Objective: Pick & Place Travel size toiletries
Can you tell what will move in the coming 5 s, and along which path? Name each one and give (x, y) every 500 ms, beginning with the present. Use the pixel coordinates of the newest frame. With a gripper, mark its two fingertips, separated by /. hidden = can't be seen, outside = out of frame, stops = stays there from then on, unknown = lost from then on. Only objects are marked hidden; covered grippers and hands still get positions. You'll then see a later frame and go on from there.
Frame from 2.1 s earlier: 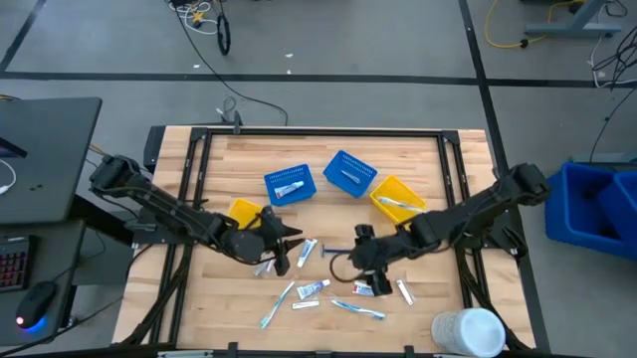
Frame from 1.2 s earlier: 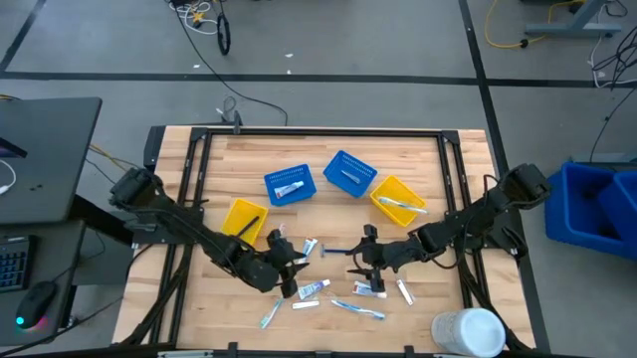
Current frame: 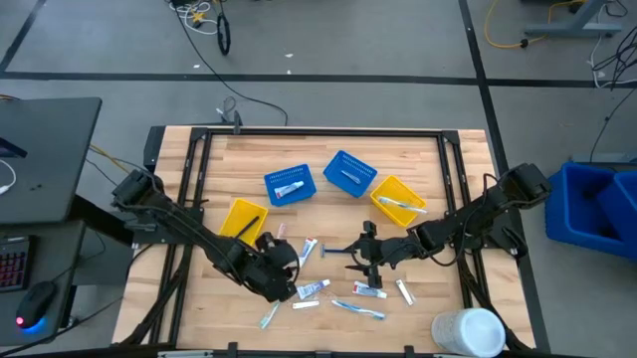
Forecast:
blue disposable razor: (339, 251) (339, 251) (339, 251) (339, 251) (339, 251) (339, 251) (338, 249) (336, 241) (334, 228) (332, 235) (325, 236)
robot's left gripper: (294, 260)/(297, 267) (290, 247)/(295, 256) (289, 243)/(296, 252) (286, 241)/(292, 250) (289, 240)/(294, 250) (291, 240)/(297, 250) (294, 241)/(300, 251) (294, 239)/(301, 248) (298, 236)/(303, 245) (306, 232)/(310, 240) (315, 232)/(317, 241)
robot's right gripper: (346, 267)/(345, 251) (346, 266)/(345, 251) (346, 267)/(346, 251) (345, 265)/(345, 251) (343, 258)/(344, 245) (344, 257)/(345, 247) (345, 253)/(345, 251) (337, 243)/(338, 241) (339, 229)/(340, 226) (337, 238)/(337, 235) (328, 242)/(328, 239)

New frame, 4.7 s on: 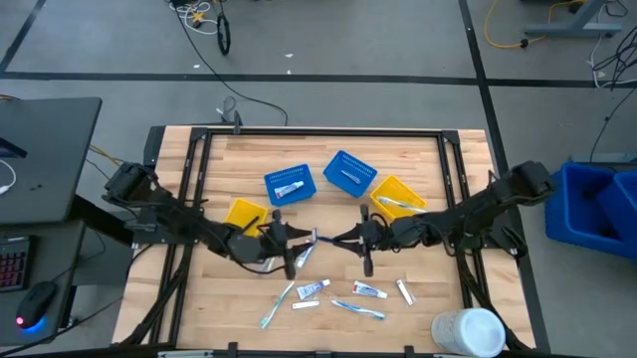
blue disposable razor: (328, 240) (322, 234) (320, 236) (320, 236) (319, 237) (303, 234) hidden hidden hidden hidden (251, 231)
robot's left gripper: (313, 232)/(316, 241) (317, 233)/(319, 241) (323, 232)/(324, 238) (323, 233)/(324, 236) (321, 233)/(322, 236) (305, 231)/(306, 233) (263, 225)/(265, 227) (247, 230)/(250, 231) (246, 230)/(249, 232) (244, 225)/(247, 227) (240, 226)/(246, 228)
robot's right gripper: (333, 243)/(333, 240) (326, 237)/(326, 234) (325, 238)/(324, 235) (324, 236)/(324, 233) (324, 242)/(324, 229) (336, 241)/(337, 225) (340, 242)/(340, 229) stops

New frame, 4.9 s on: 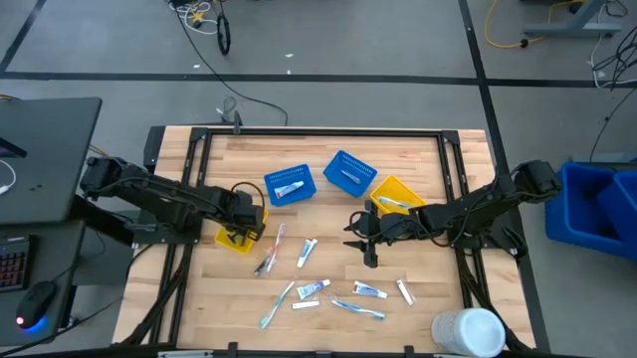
robot's left gripper: (242, 226)/(247, 228) (246, 222)/(252, 226) (282, 230)/(287, 235) (297, 259)/(301, 265) (305, 259)/(310, 265) (299, 253)/(306, 261) (297, 252)/(304, 262) (293, 255)/(301, 265) (283, 254)/(290, 264) (276, 254)/(285, 262) (292, 258)/(299, 268)
robot's right gripper: (344, 242)/(344, 230) (344, 243)/(345, 230) (345, 245)/(346, 229) (346, 247)/(347, 234) (346, 248)/(347, 233) (347, 247)/(348, 234) (348, 248)/(349, 233) (351, 251)/(351, 236) (358, 258)/(359, 244) stops

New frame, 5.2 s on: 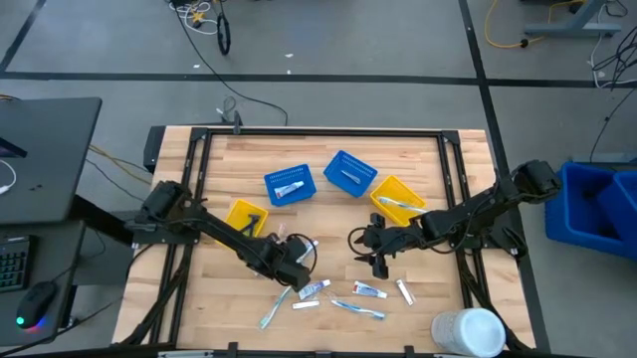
white and blue toothpaste tube: (307, 252) (307, 252) (302, 245) hidden hidden hidden (294, 194) stops
robot's left gripper: (292, 256)/(300, 266) (294, 254)/(298, 260) (293, 255)/(296, 258) (283, 210)/(286, 213) (283, 188)/(286, 191) (282, 190)/(285, 195) (281, 192)/(286, 199) (300, 239)/(303, 247) (297, 271)/(300, 280) (297, 277)/(300, 287) (303, 285)/(306, 294)
robot's right gripper: (355, 258)/(355, 244) (354, 258)/(354, 244) (354, 258)/(354, 244) (353, 258)/(354, 244) (354, 258)/(354, 245) (354, 259)/(354, 244) (354, 259)/(354, 245) (354, 261)/(354, 245) (353, 261)/(353, 247) (357, 271)/(355, 256) (353, 286)/(350, 270)

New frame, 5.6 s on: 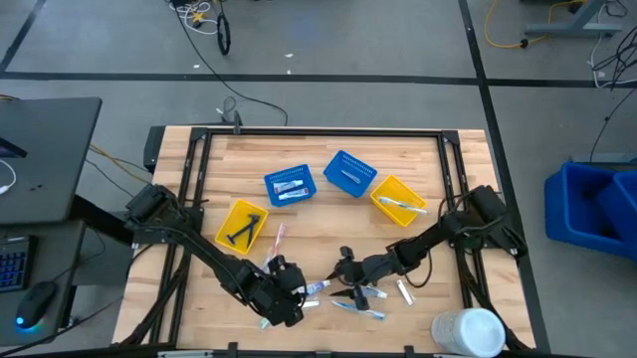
robot's left gripper: (305, 285)/(308, 295) (293, 276)/(297, 285) (277, 239)/(284, 245) (279, 237)/(286, 241) (280, 239)/(287, 244) (286, 240)/(293, 245) (292, 240)/(298, 246) (292, 242)/(299, 247) (293, 240)/(298, 247) (304, 239)/(309, 246) (307, 238)/(312, 245)
robot's right gripper: (331, 295)/(328, 281) (328, 293)/(325, 278) (326, 287)/(323, 272) (358, 252)/(359, 236) (370, 245)/(372, 231) (399, 284)/(403, 273) (402, 290)/(407, 279) (398, 284)/(400, 279) (381, 268)/(381, 266) (347, 186)/(348, 184) (354, 171)/(355, 169)

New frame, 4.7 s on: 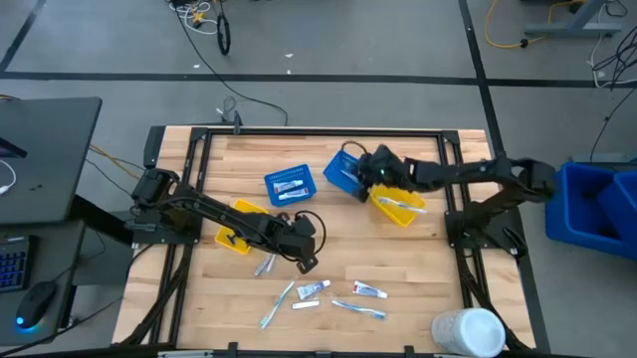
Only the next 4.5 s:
wrapped blue and white toothbrush: (358, 309) (358, 309) (358, 309) (358, 309) (358, 309) (358, 309) (358, 308) (357, 306) (363, 290) (370, 268)
robot's left gripper: (306, 239)/(311, 246) (308, 237)/(313, 244) (308, 235)/(313, 242) (309, 234)/(314, 241) (320, 233)/(324, 241) stops
robot's right gripper: (352, 171)/(354, 169) (354, 172)/(356, 168) (348, 178)/(353, 168) (348, 208)/(350, 197) (362, 269)/(361, 254) (362, 303)/(360, 287) (355, 318)/(352, 302) (357, 311)/(355, 298) (354, 299)/(354, 298) (372, 248)/(372, 246)

